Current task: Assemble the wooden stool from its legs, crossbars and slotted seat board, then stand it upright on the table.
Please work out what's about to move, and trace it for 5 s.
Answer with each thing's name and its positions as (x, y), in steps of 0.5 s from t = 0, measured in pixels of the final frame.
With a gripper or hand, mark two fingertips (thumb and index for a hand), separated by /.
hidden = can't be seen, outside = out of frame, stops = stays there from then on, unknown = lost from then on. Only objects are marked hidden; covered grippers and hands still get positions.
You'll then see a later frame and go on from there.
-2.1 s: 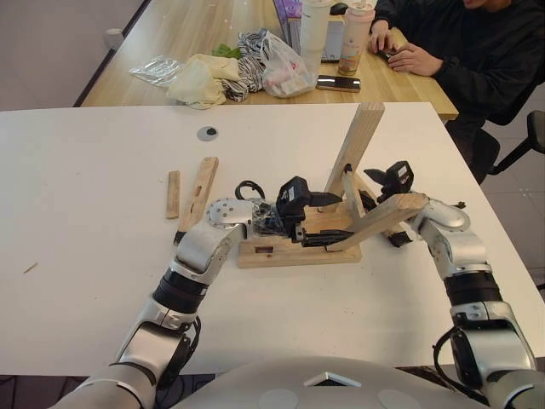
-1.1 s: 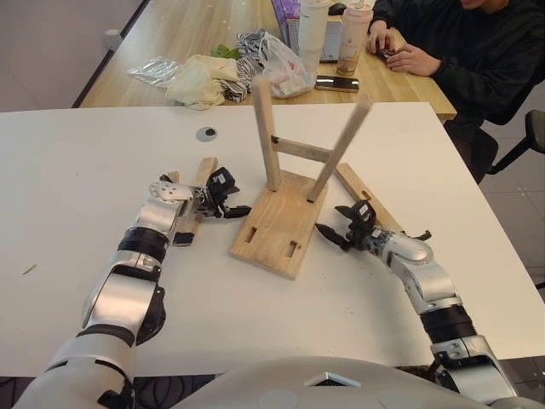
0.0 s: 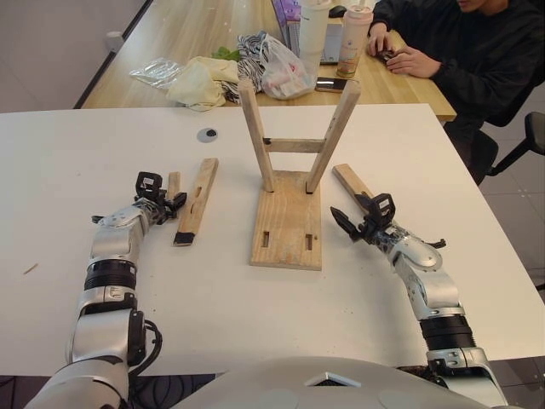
short wooden crossbar: (173, 195) (163, 114) (257, 59) (339, 67) (366, 103) (393, 139) (394, 167) (388, 174) (389, 172) (389, 170) (452, 54)
slotted wooden leg with black tip: (371, 204) (371, 204) (371, 204) (371, 204) (371, 204) (371, 204) (372, 202) (373, 200) (375, 198) (377, 196) (399, 103)
left gripper: (166, 191)/(186, 195) (153, 115)/(172, 117) (245, 56)/(262, 73) (298, 39)/(317, 66) (279, 42)/(304, 69) (259, 45)/(291, 71) (248, 47)/(283, 72) (245, 48)/(279, 71) (242, 48)/(276, 71) (239, 48)/(274, 71) (278, 76)/(308, 88)
right gripper: (330, 207)/(355, 195) (338, 186)/(362, 175) (343, 97)/(360, 91) (358, 61)/(372, 59) (382, 90)/(396, 90) (406, 119)/(420, 121) (400, 147)/(413, 147) (387, 171)/(401, 167) (382, 192)/(399, 186) (378, 214)/(398, 205) (404, 134)/(431, 122)
human hand on the right: (395, 52)/(387, 62) (398, 51)/(389, 60) (399, 50)/(390, 59) (398, 50)/(389, 60) (397, 50)/(388, 62) (396, 51)/(388, 63) (396, 51)/(387, 64) (396, 51)/(387, 64) (396, 52)/(387, 64) (397, 52)/(387, 64) (404, 48)/(398, 58)

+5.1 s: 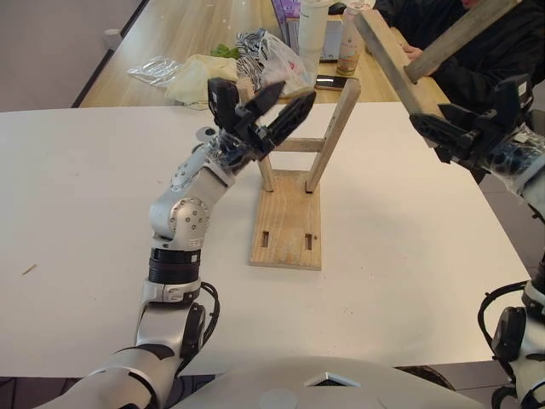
slotted wooden stool seat with two attached legs: (290, 193) (290, 193) (290, 193) (290, 193) (290, 193) (290, 193) (290, 193) (291, 193) (295, 191) (300, 184) (301, 181)
short wooden crossbar: (465, 31) (397, 28) (386, 33) (375, 71) (314, 160) (300, 192) (300, 205) (299, 217) (297, 216) (306, 207) (310, 204)
slotted wooden leg with black tip: (404, 84) (329, 84) (309, 86) (298, 105) (258, 160) (251, 183) (252, 192) (250, 203) (244, 208) (255, 202) (260, 199)
left gripper: (285, 82)/(315, 92) (331, 94)/(338, 92) (324, 58)/(322, 48) (310, 83)/(315, 81) (274, 147)/(279, 161) (266, 172)/(270, 193) (268, 183)/(271, 206) (269, 196)/(269, 221) (248, 199)/(252, 221) (213, 191)/(227, 208) (192, 198)/(211, 207)
right gripper: (410, 118)/(438, 105) (358, 132)/(381, 113) (341, 139)/(360, 125) (356, 153)/(368, 142) (395, 172)/(400, 166) (387, 184)/(393, 178) (383, 185)/(390, 179) (382, 186)/(390, 180) (381, 189)/(389, 183) (381, 194)/(390, 190) (379, 198)/(390, 195)
human hand on the left: outside (392, 42)/(381, 47) (395, 44)/(383, 49) (387, 42)/(376, 46) (392, 49)/(381, 55) (392, 49)/(381, 55) (390, 47)/(378, 52) (394, 47)/(377, 52) (386, 39)/(369, 45) (358, 15)/(344, 18) (346, 7)/(333, 9)
human hand on the right: (405, 47)/(400, 56) (397, 51)/(388, 63) (399, 53)/(389, 65) (399, 53)/(389, 66) (399, 53)/(390, 66) (399, 52)/(390, 66) (398, 54)/(389, 68) (399, 60)/(389, 72) (399, 62)/(390, 73) (396, 58)/(387, 68) (395, 57)/(385, 67)

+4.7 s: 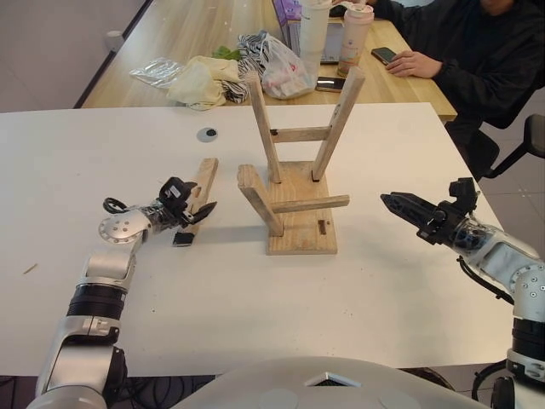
slotted wooden stool seat with two attached legs: (301, 181) (301, 181) (301, 181) (301, 181) (301, 181) (301, 181) (300, 181) (294, 178) (286, 174) stops
short wooden crossbar: (310, 204) (310, 204) (310, 204) (310, 204) (310, 204) (310, 204) (309, 203) (300, 200) (289, 193) (289, 191) (284, 189)
slotted wooden leg with black tip: (260, 199) (260, 199) (260, 199) (260, 199) (260, 199) (260, 199) (258, 199) (250, 194) (240, 187) (239, 187) (235, 184)
slotted wooden leg with black tip: (197, 201) (196, 203) (226, 146) (255, 90) (295, 58) (350, 63) (397, 147) (369, 179) (359, 180) (337, 180) (330, 179)
left gripper: (199, 187)/(216, 203) (187, 204)/(208, 210) (217, 147)/(234, 152) (246, 90)/(260, 95) (258, 69)/(269, 73) (244, 100)/(252, 104) (213, 77)/(224, 78) (212, 71)/(218, 71) (211, 75)/(216, 74) (213, 87)/(220, 84) (277, 5)/(315, 94)
right gripper: (381, 196)/(391, 193) (378, 199)/(389, 196) (346, 122)/(359, 121) (315, 46)/(329, 45) (310, 9)/(326, 10) (347, 32)/(363, 33) (378, 144)/(388, 138) (350, 184)/(356, 170) (338, 195)/(340, 176) (318, 200)/(318, 179) (313, 198)/(314, 177)
human hand on the left: (347, 5)/(334, 7) (345, 8)/(333, 10) (361, 18)/(349, 20) (376, 29)/(364, 30) (389, 37)/(377, 38) (397, 42)/(385, 45) (393, 43)/(383, 51) (392, 43)/(381, 50) (392, 45)/(382, 51) (391, 46)/(381, 53) (391, 49)/(379, 55)
human hand on the right: (395, 56)/(386, 66) (394, 58)/(385, 68) (399, 56)/(389, 66) (403, 54)/(393, 64) (404, 51)/(394, 60) (399, 46)/(389, 53) (394, 48)/(384, 59) (392, 47)/(382, 59) (392, 50)/(382, 61) (390, 51)/(381, 62) (389, 54)/(381, 66)

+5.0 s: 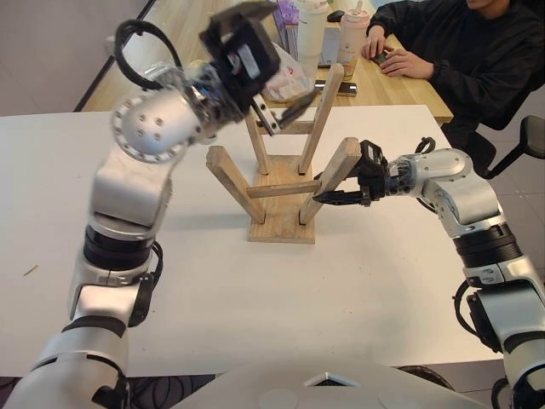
slotted wooden stool seat with two attached legs: (284, 173) (285, 171) (279, 169) (275, 166) (270, 164) (267, 158) (276, 155) (288, 160) (301, 164) (305, 172) (308, 182)
short wooden crossbar: (284, 189) (287, 185) (280, 181) (275, 179) hidden hidden (280, 163) (339, 158) (363, 153) (376, 155) (379, 165)
slotted wooden leg with black tip: (235, 184) (238, 180) (230, 174) (225, 171) (219, 167) (217, 159) (239, 155) (313, 172) (341, 173) (364, 183) (383, 191)
slotted wooden leg with black tip: (330, 179) (330, 176) (320, 172) (313, 169) (305, 166) (301, 161) (319, 152) (369, 133) (386, 131) (390, 132) (389, 135)
left gripper: (277, 5)/(315, 94) (304, 109)/(302, 168) (305, 110)/(301, 168) (304, 112)/(299, 169) (294, 110)/(292, 167) (236, 70)/(257, 112) (175, 34)/(217, 51) (267, 164)/(273, 185) (210, 130)/(241, 138) (246, 115)/(264, 124) (246, 164)/(259, 188)
right gripper: (313, 198)/(314, 177) (312, 193)/(315, 174) (304, 189)/(311, 170) (299, 186)/(307, 166) (293, 183)/(302, 163) (290, 187)/(300, 164) (305, 191)/(317, 169) (344, 168)/(364, 150) (363, 193)/(381, 176) (368, 208)/(385, 190) (376, 219)/(393, 200)
human hand on the left: (391, 49)/(379, 55) (391, 53)/(380, 59) (386, 47)/(373, 51) (383, 42)/(370, 46) (383, 39)/(370, 45) (383, 33)/(371, 37) (389, 21)/(377, 22) outside outside (347, 5)/(335, 7) (347, 6)/(335, 8)
human hand on the right: (389, 54)/(381, 66) (391, 58)/(381, 70) (386, 58)/(376, 70) (383, 58)/(373, 69) (380, 57)/(370, 68) (382, 55)/(372, 64) (396, 49)/(386, 56) (402, 49)/(391, 57) (399, 54)/(388, 62) (394, 48)/(383, 58) (397, 49)/(386, 60)

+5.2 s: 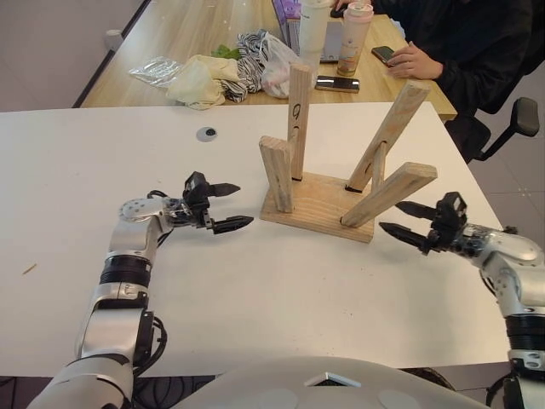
slotted wooden stool seat with two attached legs: (309, 185) (302, 201) (295, 217) (285, 217) (276, 213) (279, 209) (286, 179) (303, 79) (304, 70) stops
short wooden crossbar: (378, 170) (370, 176) (362, 183) (341, 178) (330, 173) (332, 170) (335, 168) hidden (343, 102) stops
slotted wooden leg with black tip: (389, 194) (386, 189) (383, 184) (352, 169) (338, 163) (340, 159) (344, 154) (345, 137) (344, 120) stops
slotted wooden leg with black tip: (387, 135) (370, 149) (353, 162) (333, 180) (323, 181) (325, 179) (328, 177) hidden (340, 89) stops
left gripper: (241, 188)/(254, 219) (250, 200)/(260, 222) (260, 211)/(266, 226) (244, 203)/(248, 212) (207, 185)/(210, 194) (218, 202)/(220, 215) (231, 186)/(234, 195) (233, 60)/(238, 54) (235, 50)/(246, 53) (214, 100)/(239, 102) (201, 130)/(235, 131)
right gripper: (379, 223)/(395, 204) (364, 226)/(382, 211) (349, 228)/(369, 217) (346, 196)/(358, 192) (378, 226)/(382, 213) (361, 238)/(369, 222) (351, 208)/(362, 198) (386, 80)/(394, 87) (385, 53)/(398, 55) (397, 99)/(420, 107) (404, 127)/(433, 138)
human hand on the left: (347, 6)/(336, 9) (367, 24)/(357, 27) (387, 42)/(379, 45) (390, 47)/(380, 49) (387, 45)/(377, 46) (390, 45)/(379, 47) (392, 44)/(381, 47) (392, 35)/(383, 39) (387, 33)/(376, 36) (361, 16)/(349, 17) (346, 5)/(333, 5)

